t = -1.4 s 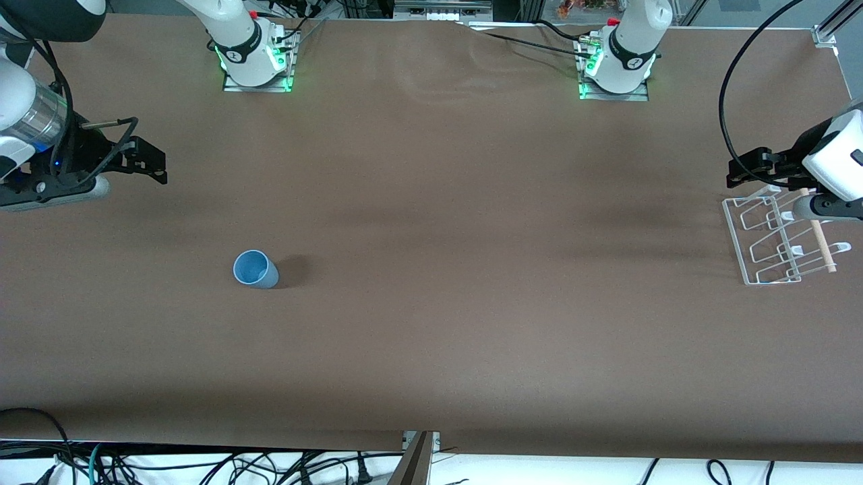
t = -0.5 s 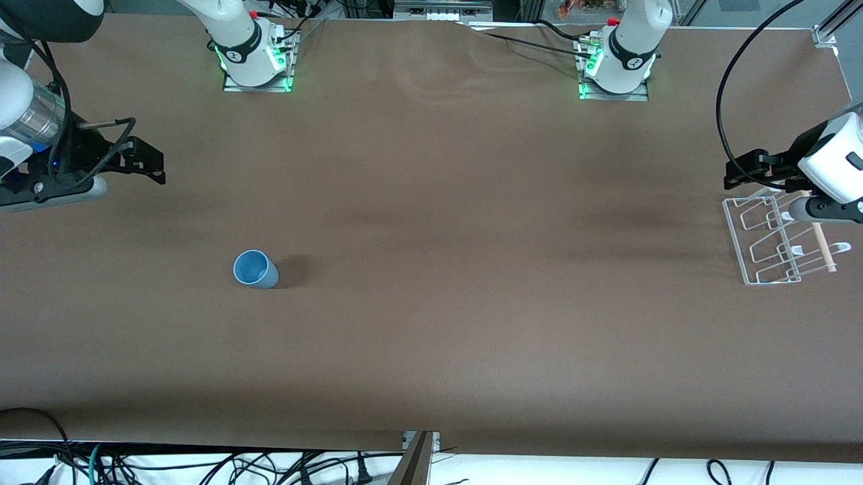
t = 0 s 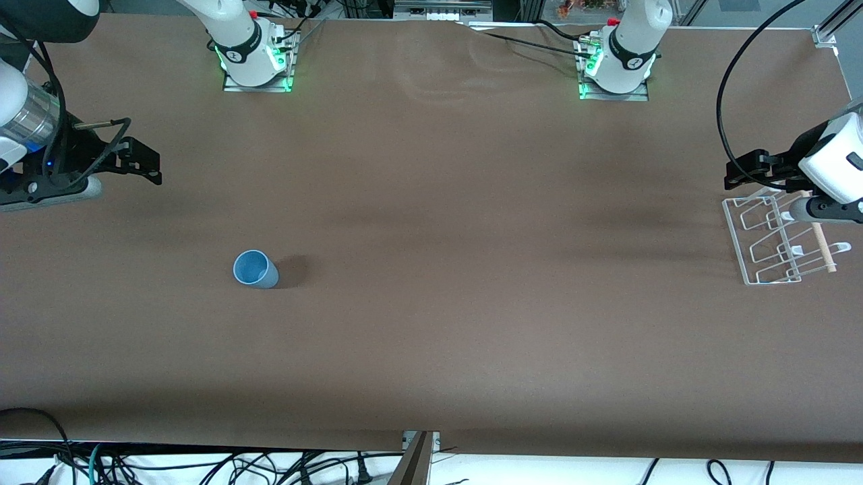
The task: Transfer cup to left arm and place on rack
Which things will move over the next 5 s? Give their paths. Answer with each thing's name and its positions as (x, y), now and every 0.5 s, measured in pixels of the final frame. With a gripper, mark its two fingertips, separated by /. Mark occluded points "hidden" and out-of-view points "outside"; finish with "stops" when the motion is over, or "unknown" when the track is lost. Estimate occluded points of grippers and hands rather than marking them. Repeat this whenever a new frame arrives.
blue cup: (256, 269) (256, 269) (256, 269) (256, 269) (256, 269) (256, 269) (266, 268) (294, 266) (349, 258) (425, 251) (465, 253)
robot's left gripper: (727, 183)/(784, 186) (727, 184)/(783, 186) (728, 184)/(784, 186) (728, 184)/(784, 186) (726, 186)/(782, 188) (720, 186)/(775, 189) (711, 185)/(765, 189) (703, 186)/(752, 205) (668, 195)/(702, 231) (610, 221)/(629, 267) (555, 233)/(563, 279)
robot's right gripper: (103, 189)/(157, 181) (105, 188)/(160, 180) (113, 191)/(166, 182) (156, 233)/(202, 225) (187, 257)/(227, 250) (205, 270)/(242, 263) (228, 273)/(248, 270) (257, 274)/(259, 274) (329, 257)/(331, 257) (414, 244)/(415, 245) (450, 242)/(450, 243)

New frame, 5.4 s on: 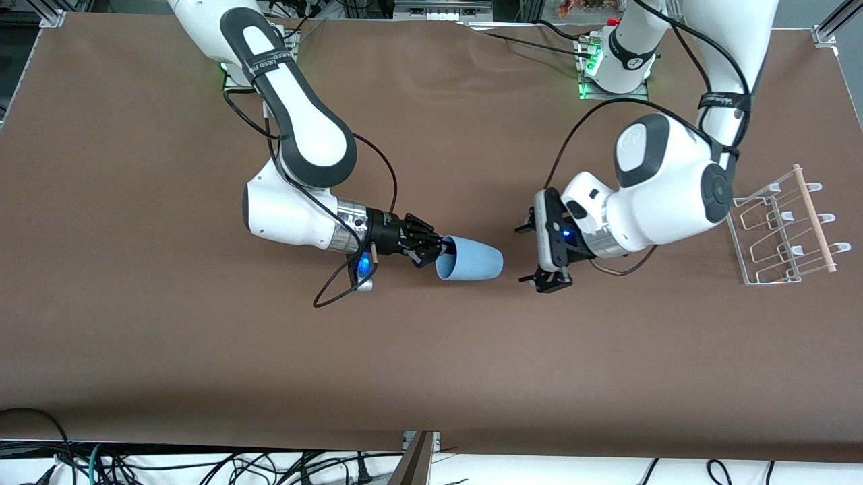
blue cup: (469, 260) (471, 261) (473, 262) (475, 263) (488, 262) (557, 258) (701, 240) (782, 225) hidden (811, 189) (804, 191)
robot's left gripper: (518, 234)/(522, 279) (492, 236)/(496, 280) (489, 239)/(493, 283) (478, 250)/(483, 287) (479, 253)/(484, 285) (555, 246)/(562, 280) (710, 225)/(719, 260) (842, 188)/(851, 224) (832, 175)/(836, 207) (832, 173)/(832, 205) (824, 178)/(821, 207)
robot's right gripper: (455, 247)/(456, 248) (460, 248)/(461, 250) (462, 248)/(462, 250) (465, 246)/(465, 248) (467, 245)/(467, 247) (451, 248)/(453, 276) (385, 263)/(388, 303) (389, 258)/(395, 296) (390, 257)/(396, 295) (399, 252)/(407, 288) (400, 251)/(410, 286)

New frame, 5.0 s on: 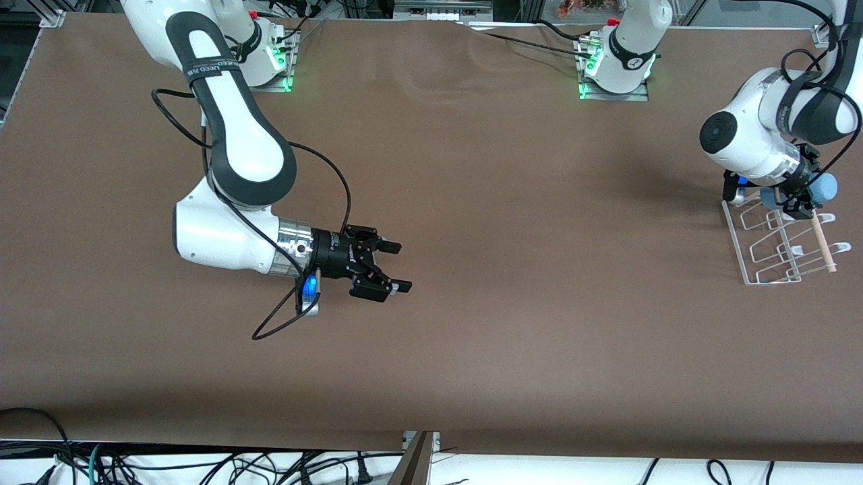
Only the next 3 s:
blue cup: (804, 191) (798, 189) (769, 196) (754, 199) stops
robot's left gripper: (822, 178)/(819, 208) (815, 176)/(812, 204) (815, 172)/(810, 209) (815, 160)/(838, 196) (755, 152)/(803, 182) (700, 159)/(753, 165) (714, 158)/(767, 161)
robot's right gripper: (400, 251)/(410, 286) (402, 251)/(412, 286) (380, 254)/(399, 283) (305, 241)/(345, 250) (168, 198)/(216, 194) (120, 179)/(174, 173) (113, 185)/(168, 179)

